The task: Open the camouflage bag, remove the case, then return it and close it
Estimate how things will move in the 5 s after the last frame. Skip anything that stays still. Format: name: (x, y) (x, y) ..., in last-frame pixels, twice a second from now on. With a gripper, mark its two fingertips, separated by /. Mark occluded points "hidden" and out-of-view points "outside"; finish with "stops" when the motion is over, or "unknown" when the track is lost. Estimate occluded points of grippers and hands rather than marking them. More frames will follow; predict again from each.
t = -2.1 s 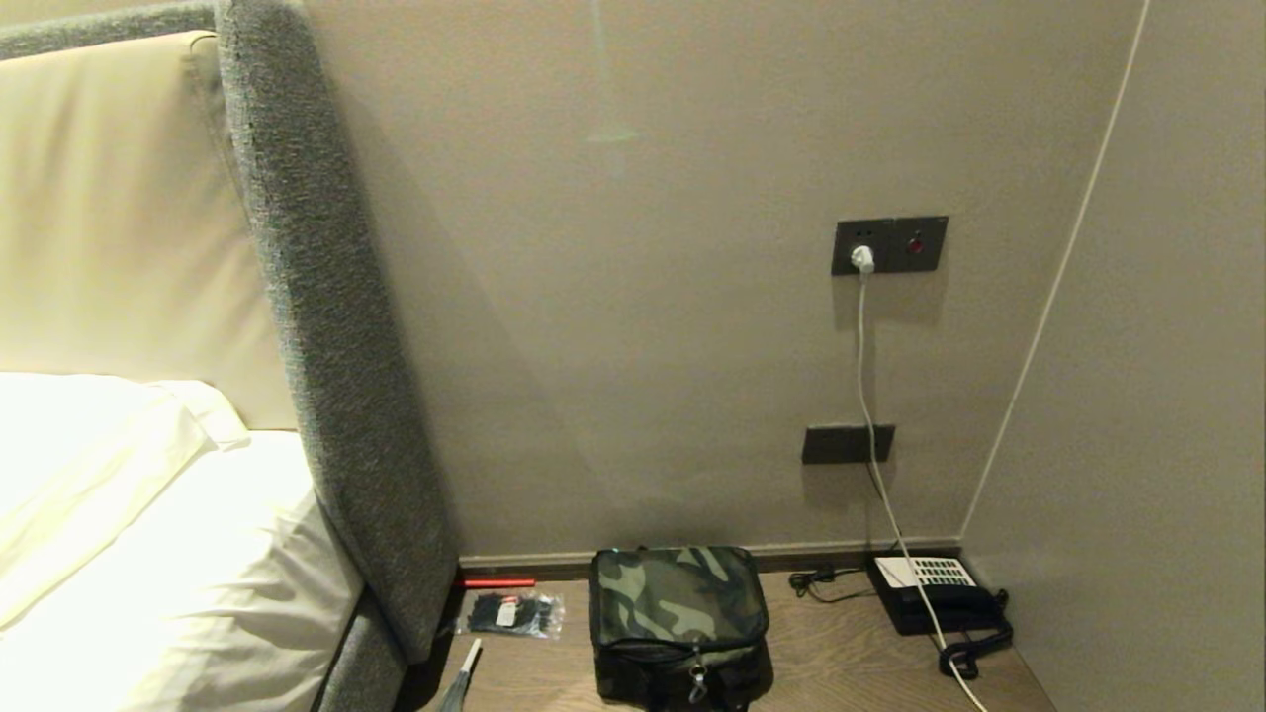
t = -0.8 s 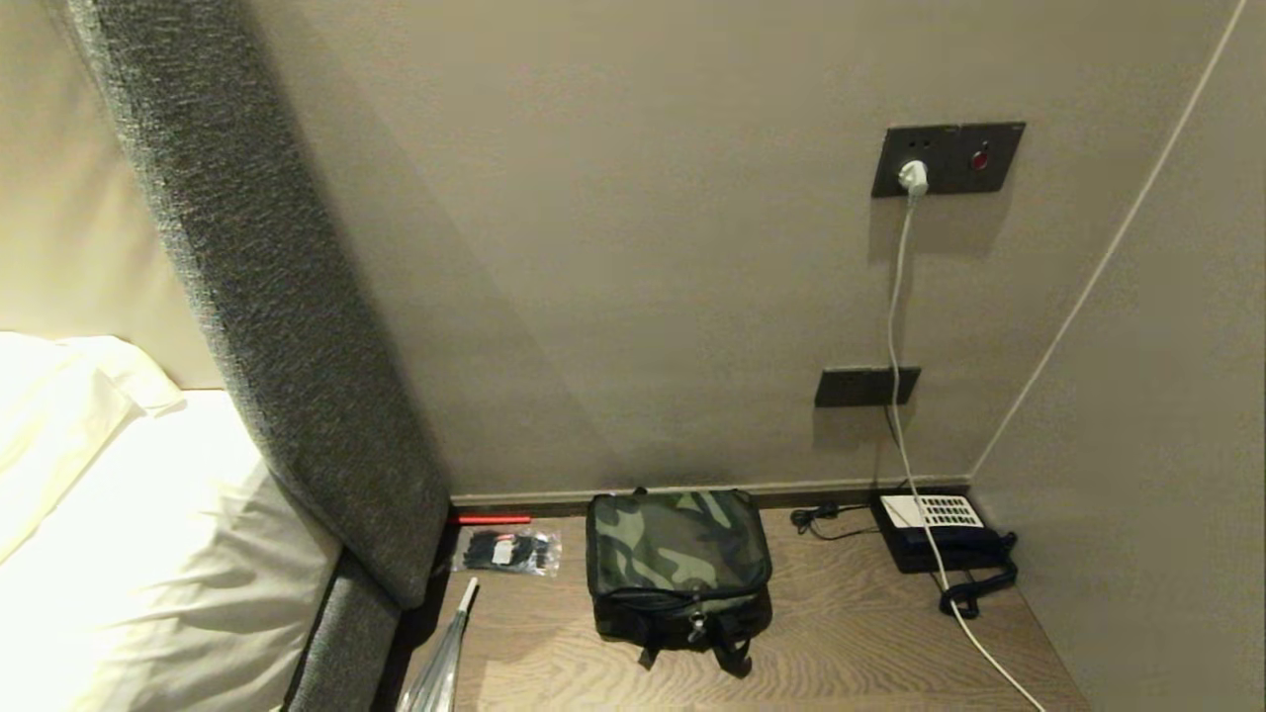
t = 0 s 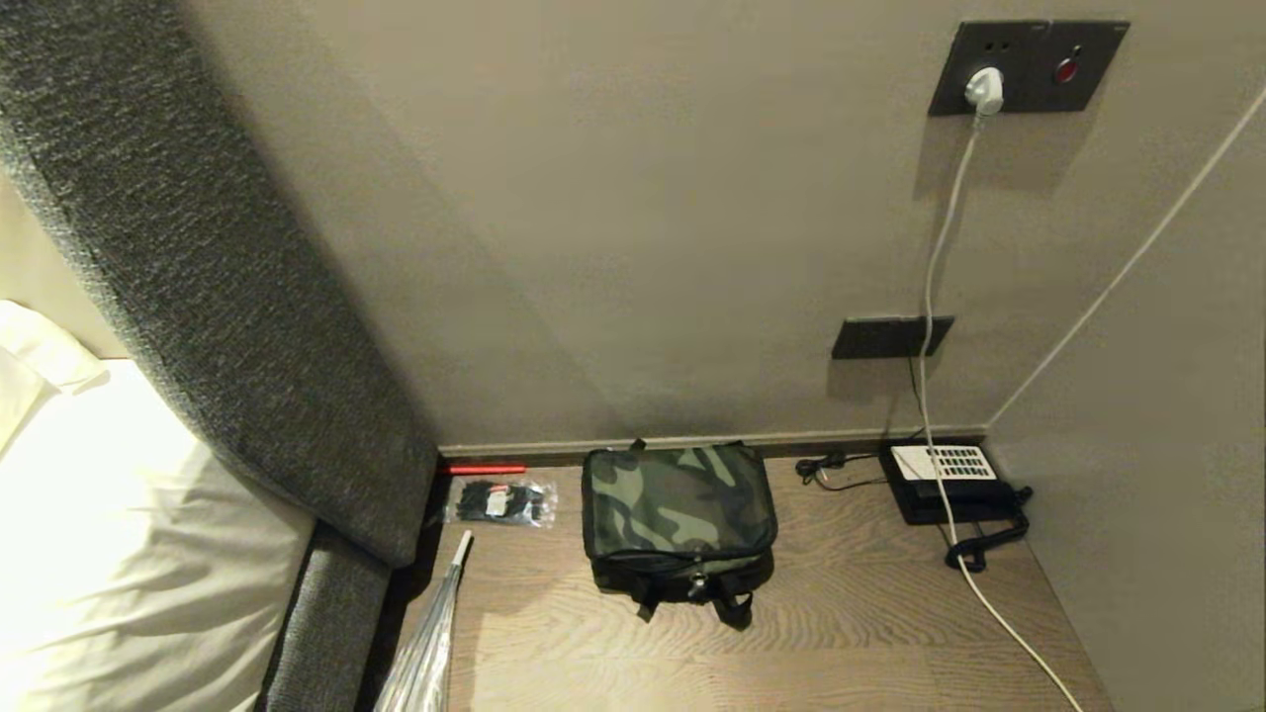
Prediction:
camouflage bag: (678, 522) (680, 494) (680, 467) (682, 443) stops
robot's right gripper: outside outside outside outside outside outside outside outside (1204, 567)/(1206, 567) (877, 458)/(878, 458) (767, 495)/(768, 495)

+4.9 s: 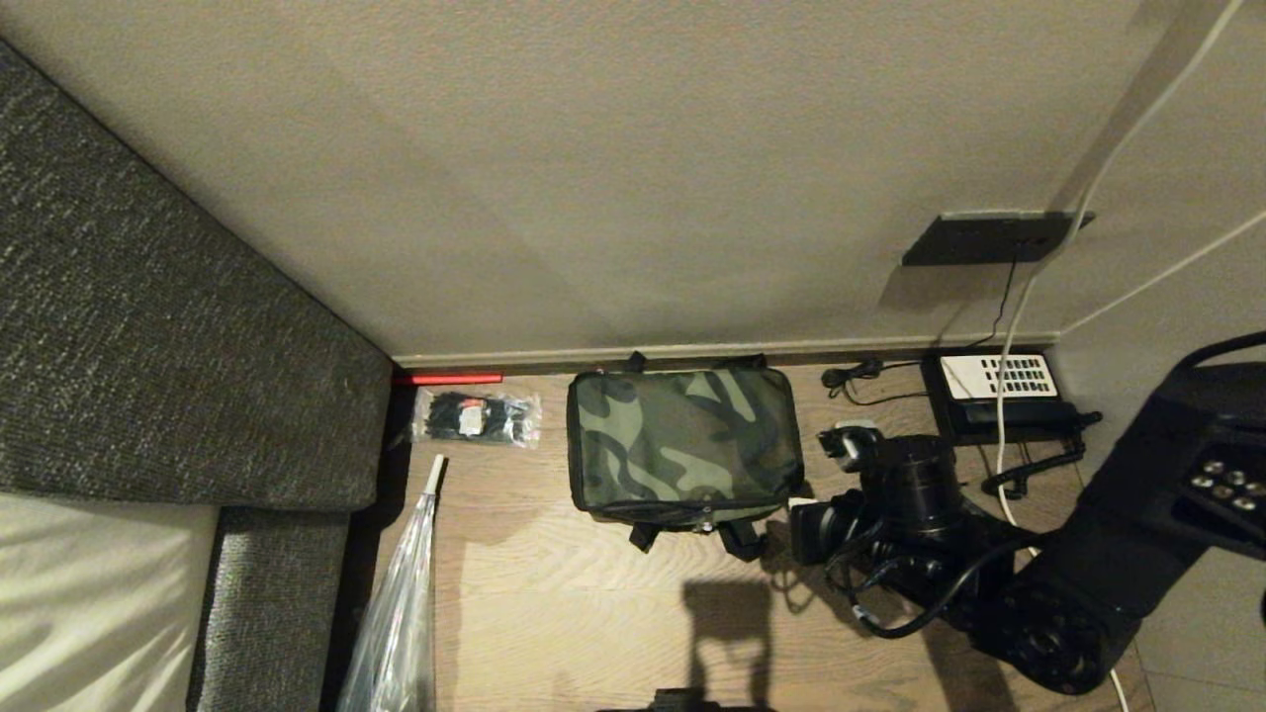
camouflage bag: (684, 449) (684, 449) (684, 449) (684, 449) (684, 444) (686, 425) (688, 408) (690, 396) stops
robot's right gripper: (787, 487)/(788, 486) (726, 519)/(755, 512) (694, 531)/(752, 512) (697, 554)/(766, 526) (705, 572)/(778, 537) (704, 576)/(778, 539) (694, 558)/(770, 523) (686, 529)/(763, 499) (679, 488)/(758, 468) (672, 501)/(748, 480) (668, 499)/(744, 478)

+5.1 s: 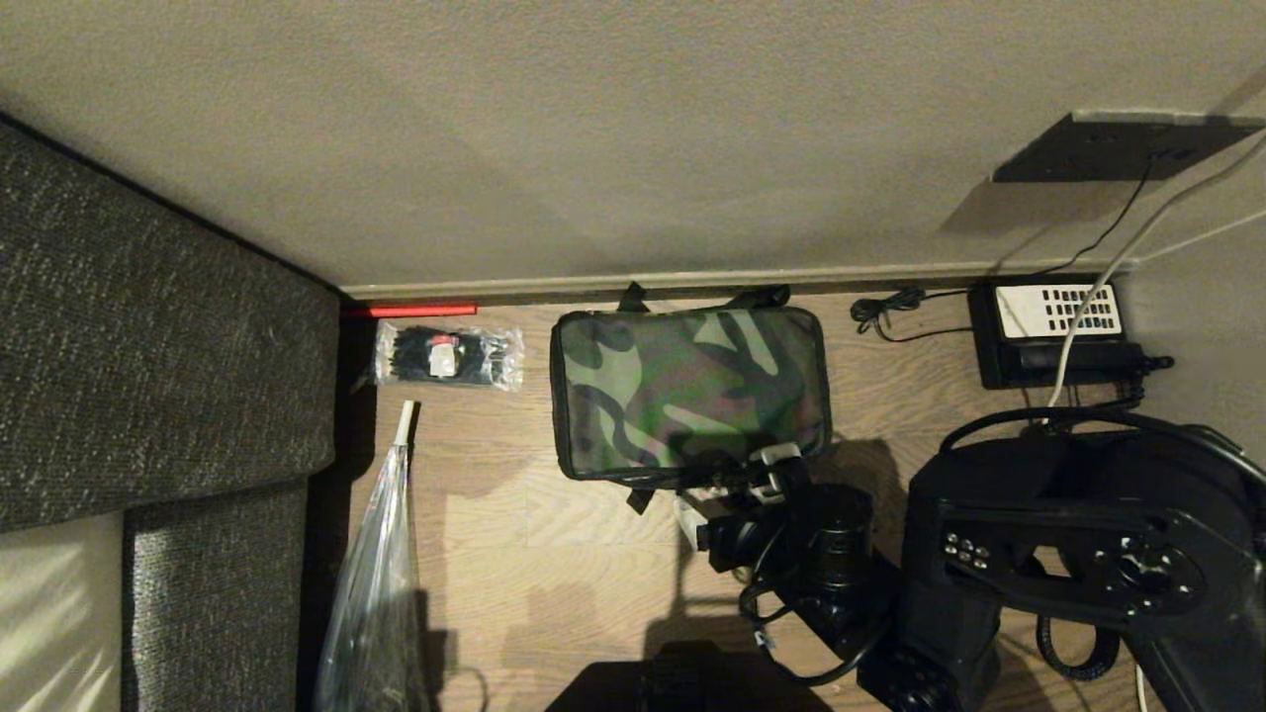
robot's right gripper: (666, 495)/(742, 474) (666, 496)/(742, 476) (667, 494)/(742, 476) (691, 488)/(721, 481) (708, 485)/(710, 485) (740, 470)/(742, 470) (710, 491)/(741, 480) (675, 506)/(733, 483) (672, 494)/(740, 472) (674, 483)/(735, 466) (697, 478)/(712, 473)

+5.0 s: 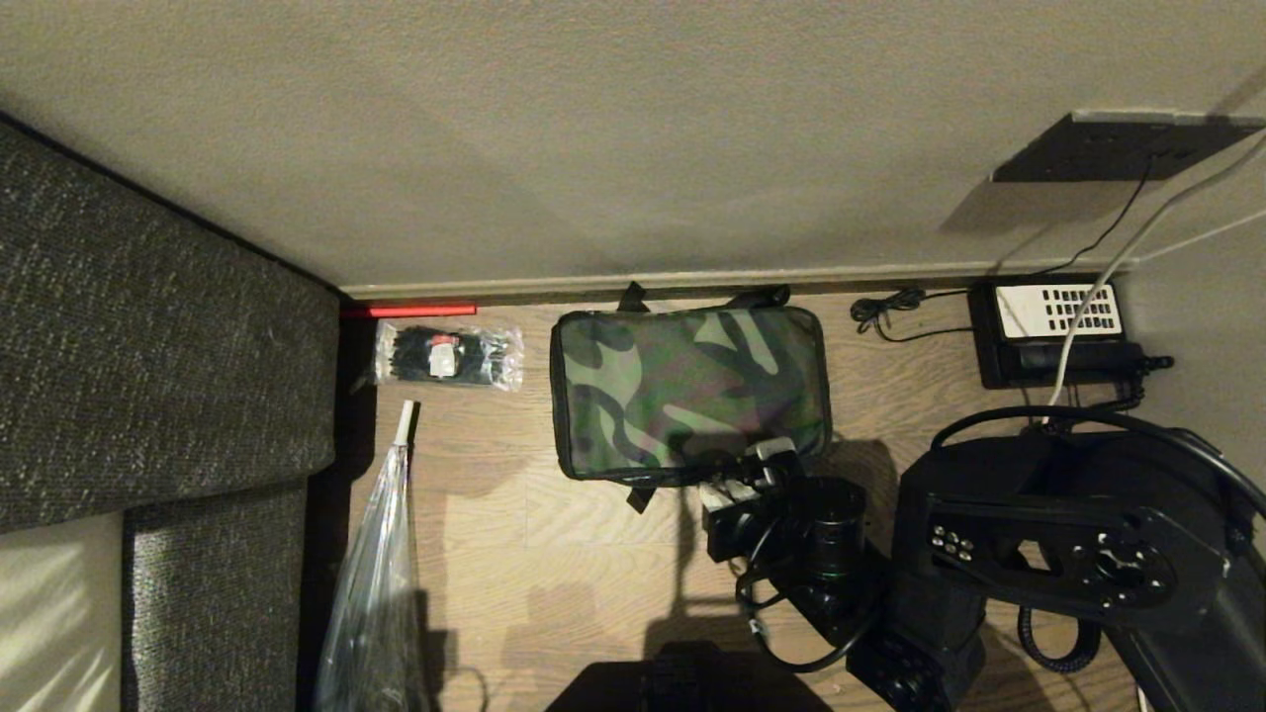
robot's right gripper: (697, 478)/(712, 473) (707, 479)/(709, 478) (731, 475)/(733, 474) (719, 483)/(742, 475) (677, 508)/(730, 485) (667, 501)/(731, 477) (656, 476)/(724, 460) (672, 469)/(705, 461) (688, 464)/(690, 463) (710, 476)/(712, 475) (744, 457)/(746, 456)

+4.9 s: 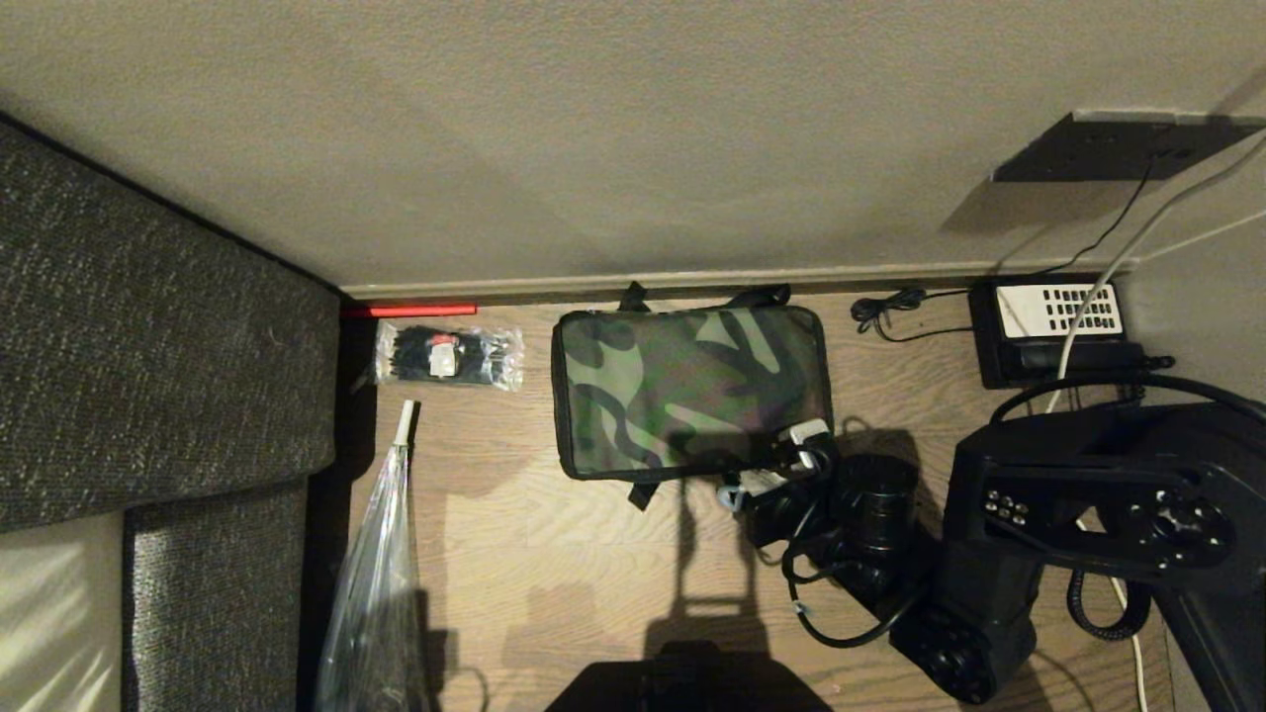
robot's right gripper: (740, 459)/(743, 458) (766, 451)/(768, 450) (793, 469)/(796, 468) (822, 468)/(824, 467) (841, 453)/(843, 453) (853, 442)/(856, 442) (853, 418)/(855, 417) (851, 400)/(853, 399) (846, 367)/(848, 367) (840, 323)/(843, 323) (836, 309)/(839, 309)

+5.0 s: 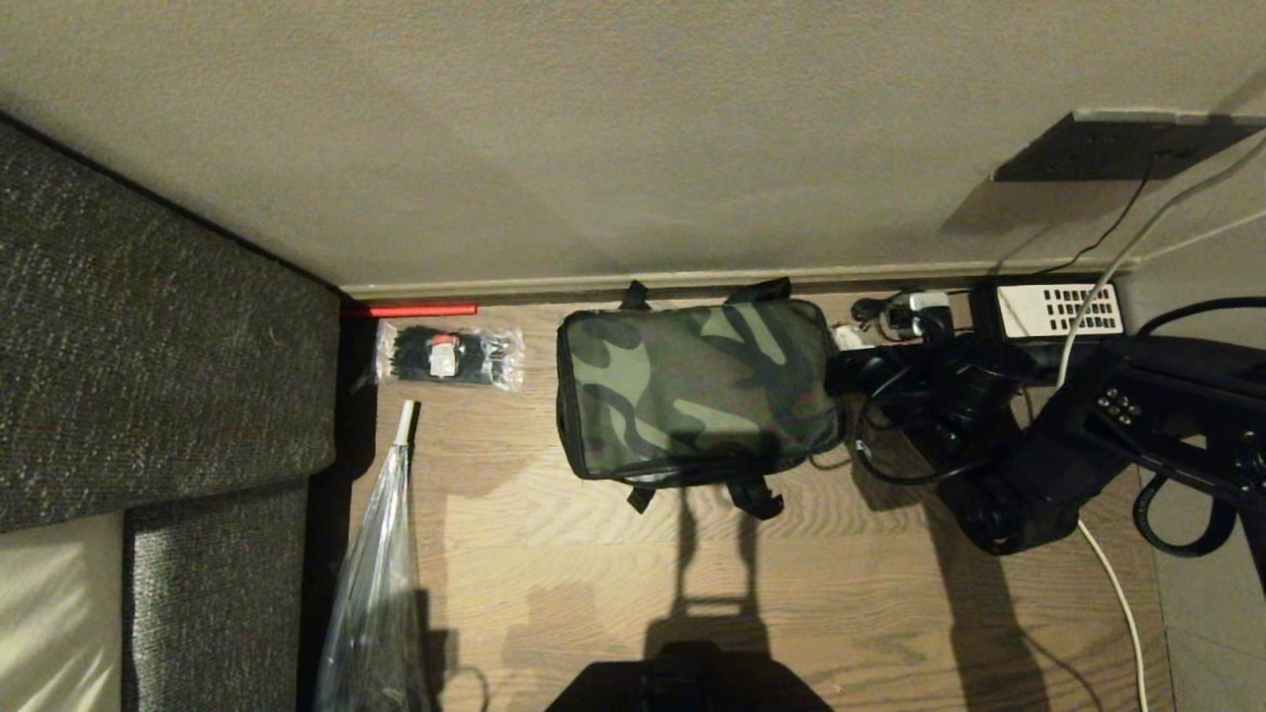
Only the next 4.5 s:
camouflage bag: (696, 392) (694, 390) (694, 388) (688, 391) (676, 397) (672, 400) (681, 398) stops
robot's right gripper: (836, 309)/(839, 309) (827, 284)/(829, 284) (823, 276)/(825, 276) (815, 308)/(817, 308) (787, 352)/(789, 352) (785, 356)/(788, 356) (828, 320)/(830, 320) (825, 302)/(827, 302) stops

